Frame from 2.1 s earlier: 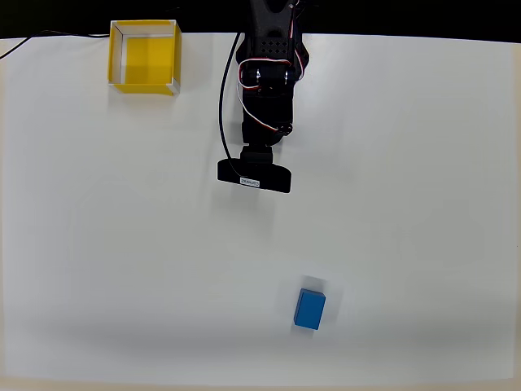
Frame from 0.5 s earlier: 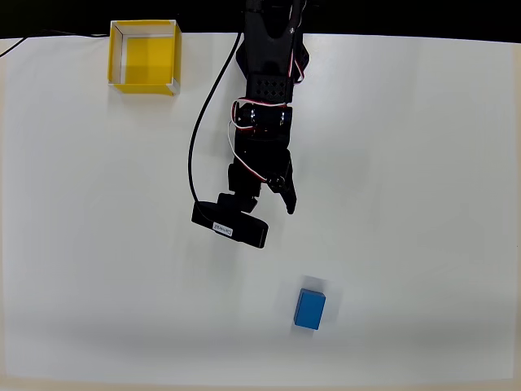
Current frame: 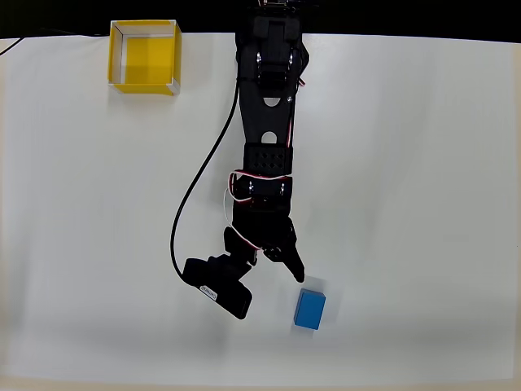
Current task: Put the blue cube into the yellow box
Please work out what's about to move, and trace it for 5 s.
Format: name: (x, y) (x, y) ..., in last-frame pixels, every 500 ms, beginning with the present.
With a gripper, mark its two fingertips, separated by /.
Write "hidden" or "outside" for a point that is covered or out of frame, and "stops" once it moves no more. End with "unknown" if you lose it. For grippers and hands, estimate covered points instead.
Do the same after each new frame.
blue cube: (309, 309) (309, 309) (311, 309) (313, 310) (315, 311) (318, 313) (241, 311) (186, 242) (142, 156) (97, 71) (105, 50)
gripper: (255, 264)/(294, 281) (271, 309)/(311, 326) (288, 319)/(328, 334) (303, 308)/(340, 320) (305, 310)/(325, 316) (305, 308)/(326, 313) (243, 320)/(268, 330) (90, 232)/(103, 254) (50, 104)/(52, 128) (78, 48)/(75, 71) (111, 44)/(108, 66)

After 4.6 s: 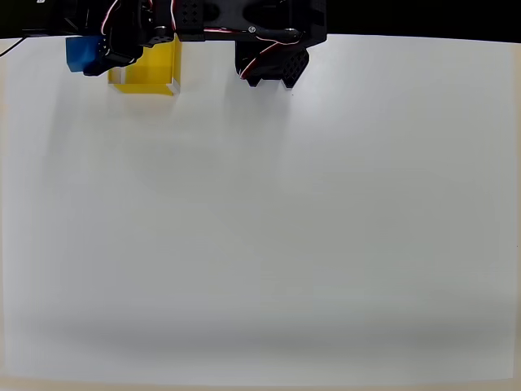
blue cube: (88, 54) (109, 49) (120, 47) (125, 48) (142, 54) (143, 55) (142, 65) (139, 69) stops
gripper: (86, 45)/(83, 68) (114, 42)/(111, 65) (122, 39)/(118, 60) (124, 41)/(120, 62) (150, 47)/(146, 68) (149, 46)/(146, 67) (142, 44)/(137, 72) (154, 42)/(151, 68) (143, 73)/(143, 73) (213, 171)/(213, 171) (269, 166)/(269, 166)

